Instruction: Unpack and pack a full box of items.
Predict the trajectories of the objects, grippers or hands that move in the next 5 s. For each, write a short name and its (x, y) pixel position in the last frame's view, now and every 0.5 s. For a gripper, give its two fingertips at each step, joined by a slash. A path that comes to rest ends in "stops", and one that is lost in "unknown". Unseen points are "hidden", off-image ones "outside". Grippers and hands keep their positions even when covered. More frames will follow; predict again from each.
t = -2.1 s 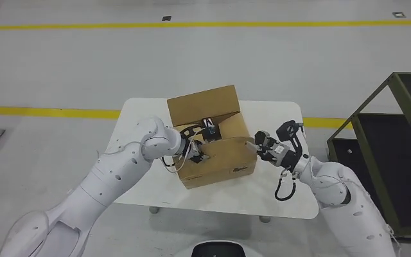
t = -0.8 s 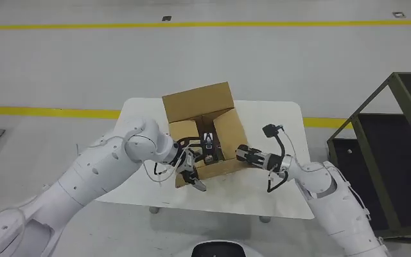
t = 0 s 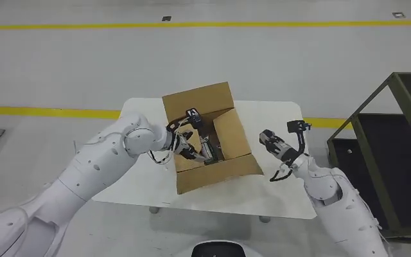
brown cardboard box: (208, 138) (208, 138) (198, 143) (198, 143) (198, 143) (198, 142) (199, 141) (200, 141) (207, 145) (216, 152) (215, 154)
small white spray bottle: (206, 150) (206, 150) (197, 154) (197, 154) (197, 154) (197, 152) (197, 150) (198, 149) (205, 153) (214, 160) (213, 160)
green-handled adjustable wrench: (213, 151) (213, 151) (204, 155) (204, 155) (204, 155) (203, 153) (204, 151) (205, 151) (212, 155) (221, 160) (220, 161)
robot's left gripper: (188, 136)/(205, 162) (192, 127)/(212, 152) (190, 127)/(211, 151) (184, 129)/(205, 155) (178, 130)/(196, 156) (175, 127)/(192, 152) (179, 127)/(186, 136) (180, 126)/(184, 130) (185, 130)/(186, 131) (187, 137)/(188, 137) (161, 127)/(185, 138)
robot's right gripper: (258, 134)/(258, 134) (250, 146)/(250, 146) (233, 159)/(233, 159) (245, 147)/(245, 147) (246, 145)/(246, 145) (248, 145)/(248, 145) (249, 144)/(249, 144) (248, 144)/(249, 144) (255, 135)/(255, 135) (250, 137)/(251, 137) (244, 150)/(244, 150)

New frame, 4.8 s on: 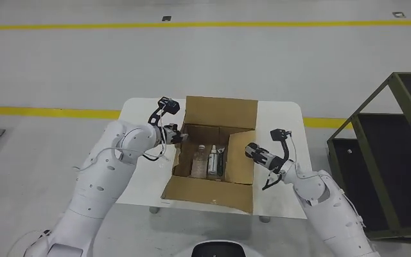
brown cardboard box: (215, 154) (215, 154) (215, 154) (215, 154) (215, 154) (209, 153) (207, 152) stops
clear plastic water bottle: (200, 163) (200, 163) (200, 163) (200, 163) (200, 163) (193, 162) (191, 162) (191, 162) (189, 162) (187, 158) (187, 159)
small white spray bottle: (213, 160) (213, 160) (213, 160) (215, 160) (215, 160) (208, 160) (205, 159) stops
green-handled adjustable wrench: (220, 161) (220, 161) (220, 161) (222, 161) (222, 161) (216, 160) (214, 160) stops
robot's left gripper: (175, 131)/(188, 137) (141, 124)/(171, 139) (136, 133)/(166, 147) (153, 110)/(185, 125) (211, 132)/(235, 152) (213, 135)/(236, 155) (216, 152)/(239, 163) (212, 153)/(236, 158) (214, 158)/(238, 162) (222, 154)/(242, 151) (244, 145)/(262, 144)
robot's right gripper: (244, 148)/(244, 148) (244, 151)/(244, 151) (244, 152)/(244, 152) (272, 133)/(272, 133) (262, 155)/(262, 155) (246, 156)/(246, 156) (263, 154)/(263, 154) (251, 165)/(251, 165) (243, 163)/(243, 163) (241, 162)/(242, 162) (273, 147)/(273, 147)

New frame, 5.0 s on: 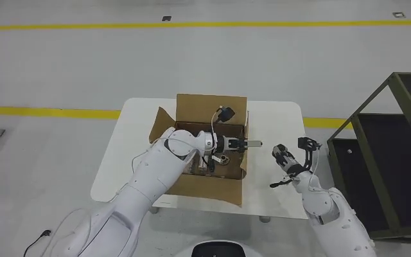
robot's left gripper: (244, 145)/(262, 144) (253, 159)/(277, 170) (248, 155)/(271, 164) (246, 155)/(269, 163) (246, 155)/(268, 163) (214, 131)/(238, 146) (190, 133)/(216, 151) (190, 133)/(216, 151) (171, 142)/(198, 157) (167, 152)/(194, 164) (165, 150)/(191, 164)
robot's right gripper: (273, 147)/(273, 147) (304, 134)/(305, 134) (273, 140)/(273, 140) (280, 124)/(280, 124) (260, 142)/(260, 142) (269, 129)/(269, 130) (266, 132)/(274, 136) (252, 147)/(252, 147) (253, 148)/(253, 148) (254, 151)/(254, 151) (255, 152)/(255, 152)

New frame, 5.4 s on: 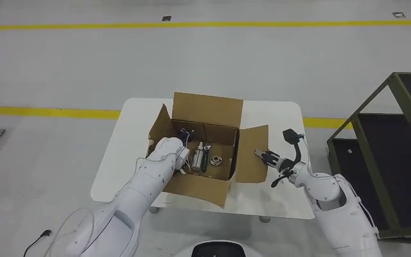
clear plastic water bottle: (182, 157) (183, 157) (185, 156) (186, 156) (186, 156) (186, 156) (186, 156) (187, 156) (189, 154) (192, 150) (201, 141)
small white spray bottle: (198, 156) (198, 156) (199, 156) (199, 155) (199, 155) (199, 155) (199, 155) (199, 155) (199, 155) (201, 155) (206, 154)
robot's left gripper: (165, 151)/(191, 166) (171, 155)/(187, 164) (175, 151)/(188, 157) (187, 145)/(195, 149) (180, 155)/(188, 159) (173, 155)/(202, 160) (171, 156)/(200, 161) (171, 158)/(195, 163) (177, 161)/(192, 164) (182, 152)/(197, 156) (195, 139)/(210, 143)

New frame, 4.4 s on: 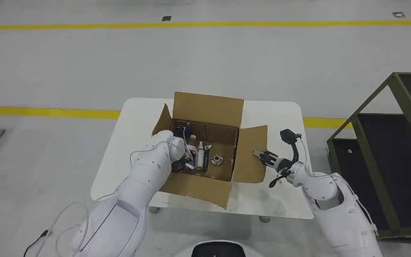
brown cardboard box: (202, 150) (207, 147) (211, 145) (213, 146) (220, 150) (226, 152) stops
clear plastic water bottle: (190, 152) (199, 143) (208, 134) (211, 130) (199, 124) (163, 129) (150, 153) (155, 164) (159, 172) stops
small white spray bottle: (200, 155) (205, 154) (209, 153) (210, 154) (216, 156) (220, 159) stops
green-handled adjustable wrench: (206, 158) (211, 156) (215, 155) (217, 155) (223, 157) (227, 160) stops
round metal flange: (217, 160) (222, 158) (226, 157) (228, 157) (233, 159) (238, 161) stops
robot's left gripper: (181, 155)/(196, 158) (193, 140)/(208, 143) (201, 133)/(217, 137) (204, 132)/(220, 135) (193, 125)/(210, 128) (150, 129)/(169, 131) (141, 157)/(158, 158) (147, 171)/(163, 171) (147, 172)/(172, 173) (142, 164)/(173, 164) (143, 143)/(175, 142)
robot's right gripper: (253, 152)/(253, 152) (255, 147)/(255, 147) (262, 147)/(262, 148) (262, 148)/(262, 148) (272, 150)/(273, 150) (277, 147)/(278, 147) (289, 125)/(302, 130) (278, 120)/(297, 119) (250, 136)/(273, 130) (229, 152)/(252, 139) (238, 141)/(238, 141)

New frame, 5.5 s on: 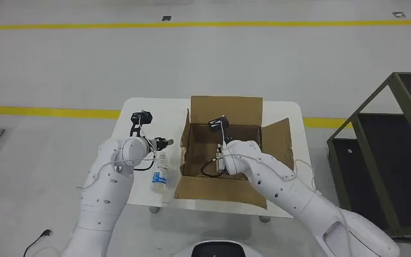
brown cardboard box: (225, 152) (225, 152) (225, 152) (225, 152) (225, 152) (224, 146) (223, 142) stops
small white spray bottle: (220, 159) (220, 159) (220, 159) hidden hidden hidden hidden hidden hidden (199, 156) (194, 155)
robot's right gripper: (226, 145)/(226, 145) (227, 147)/(227, 147) (222, 154)/(233, 153) (215, 155)/(229, 155) (212, 160)/(226, 160) (212, 154)/(219, 154) (210, 137)/(218, 137) (216, 156)/(224, 157) (211, 153)/(224, 153) (203, 149)/(221, 149) (211, 142)/(211, 142)

